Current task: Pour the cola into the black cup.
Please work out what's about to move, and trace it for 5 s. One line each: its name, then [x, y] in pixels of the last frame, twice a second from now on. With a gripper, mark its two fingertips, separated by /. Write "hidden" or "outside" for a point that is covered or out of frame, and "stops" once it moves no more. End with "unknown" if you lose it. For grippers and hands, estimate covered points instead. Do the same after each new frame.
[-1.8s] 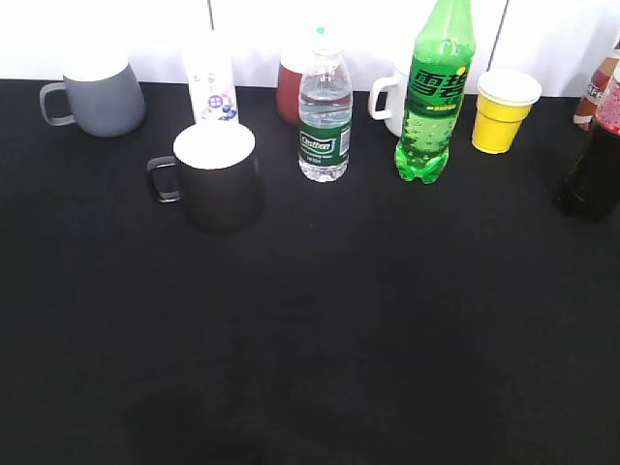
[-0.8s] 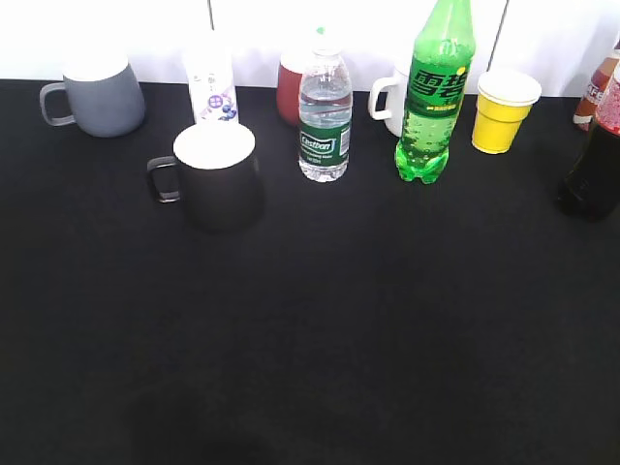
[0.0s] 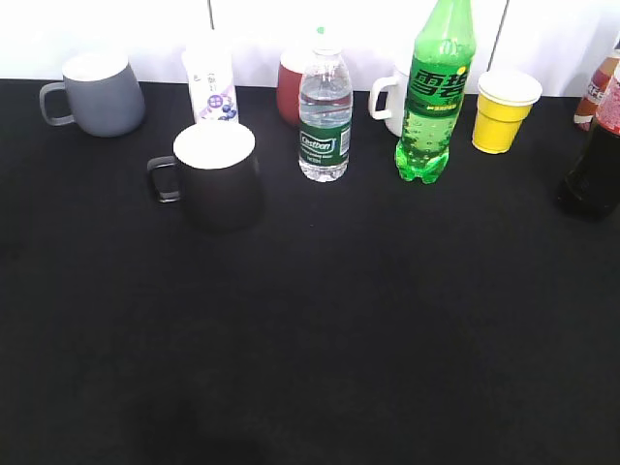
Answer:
black mug with white interior: [214, 175] [214, 175] [214, 175] [214, 175] [214, 175] [214, 175] [214, 175] [215, 173] [208, 174] [211, 173] [204, 140]
robot's left gripper: outside [22, 161]/[42, 168] [81, 219]/[106, 226] [110, 196]/[149, 209] [111, 184]/[151, 196] [124, 187]/[161, 199] [130, 184]/[165, 194] [136, 158]/[169, 166] [160, 159]/[165, 160] [169, 161]/[173, 162] [187, 80]/[190, 82]

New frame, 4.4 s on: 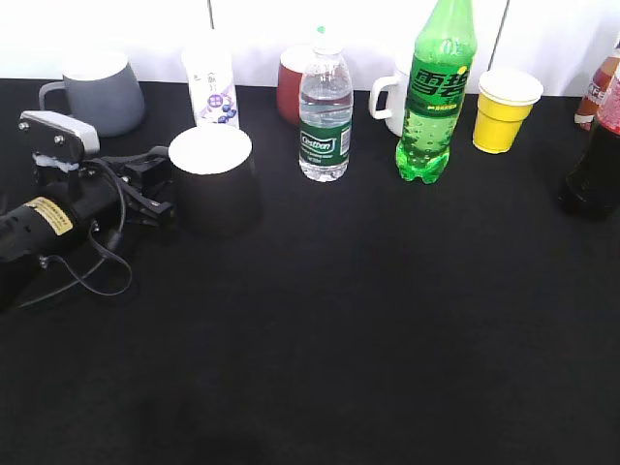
black mug with white interior: [212, 179] [206, 147] [199, 114] [195, 95] [195, 96] [196, 100] [196, 101] [195, 100] [193, 98] [195, 106] [201, 126]
cola bottle with red label: [609, 143] [609, 143] [609, 143] [609, 143] [609, 143] [609, 143] [609, 143] [609, 143] [610, 143] [615, 120] [618, 68]
robot's left gripper: [168, 162]/[172, 163] [191, 109]/[194, 111] [171, 31]/[174, 33] [171, 28]/[174, 30] [174, 31]/[177, 33] [175, 32]/[178, 34] [176, 29]/[179, 31] [178, 32]/[181, 34] [175, 22]/[177, 24] [176, 23]/[178, 25] [187, 54]/[189, 56]
robot's right gripper: outside outside outside outside [603, 229]/outside [580, 202]/outside [602, 165]/outside [586, 150]/outside [591, 144]/outside [603, 102]/outside [608, 56]/outside

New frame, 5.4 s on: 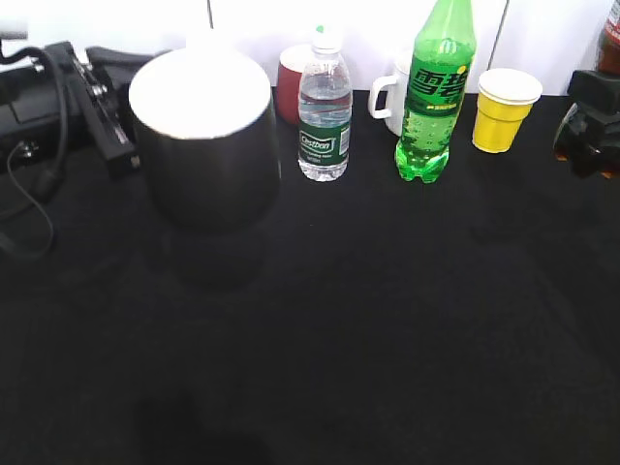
black mug with white interior: [204, 139] [258, 160] [391, 155] [432, 157] [425, 160] [427, 160] [429, 166] [429, 173] [428, 179] [427, 182] [426, 184]
cola bottle with red label: [614, 82] [617, 88] [615, 92] [611, 87] [608, 78] [606, 86] [603, 79] [601, 75] [601, 63] [601, 47] [598, 52]
robot's left gripper: [195, 70]/[198, 72] [270, 105]/[272, 107] [389, 62]/[391, 64] [440, 117]/[442, 120] [414, 110]/[416, 112] [416, 107]/[418, 109] [424, 112]/[426, 115] [426, 113]/[428, 115] [427, 121]/[428, 124] stops
robot's right gripper: [588, 74]/outside [605, 84]/outside [590, 115]/outside [585, 133]/[618, 102] [608, 113]/outside [618, 121]/outside outside outside outside outside outside

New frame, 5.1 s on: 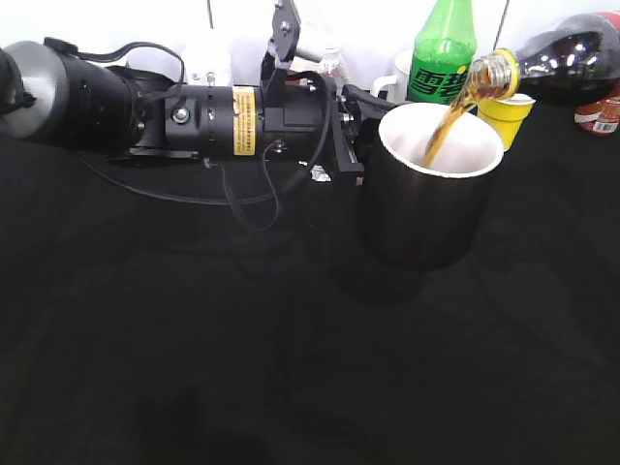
black mug with white interior: [426, 185] [426, 187] [427, 189] [427, 187] [384, 138] [288, 66] [153, 39] [89, 79] [163, 138] [197, 149] [202, 145]
cola bottle with red label: [597, 53] [597, 57] [597, 58] [611, 30] [618, 19] [618, 26] [618, 29] [618, 27] stops
robot's left gripper: [427, 125]/[428, 128] [426, 128]/[428, 130] [426, 129]/[428, 132] [426, 127]/[427, 129] [414, 120]/[416, 123] outside [126, 17]/[129, 17] [4, 71]/[8, 71] [113, 111]/[117, 111] [151, 125]/[154, 125] [136, 112]/[165, 116]

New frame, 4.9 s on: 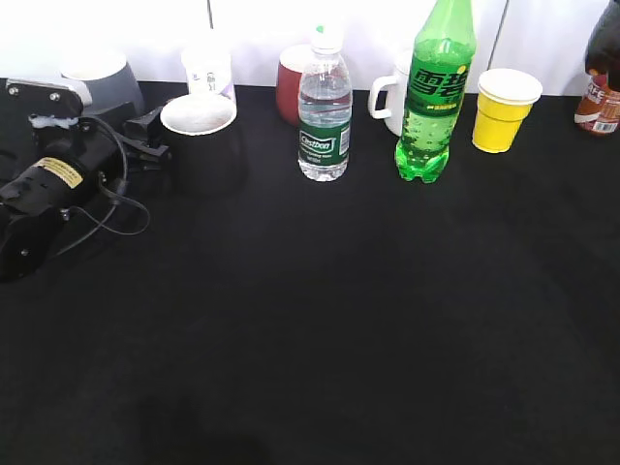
cola bottle with red label: [617, 24] [618, 32] [618, 50] [617, 76] [612, 117] [608, 150] [606, 153] [609, 157] [611, 157] [608, 161] [606, 163]
robot's left gripper: [137, 111]/[166, 115] [77, 126]/[101, 129] outside stops
robot's right gripper: outside outside [618, 11]/outside outside [610, 188]/outside [582, 155]/[616, 156] [574, 155]/[617, 156] [582, 168]/outside [583, 147]/outside [596, 167]/outside outside

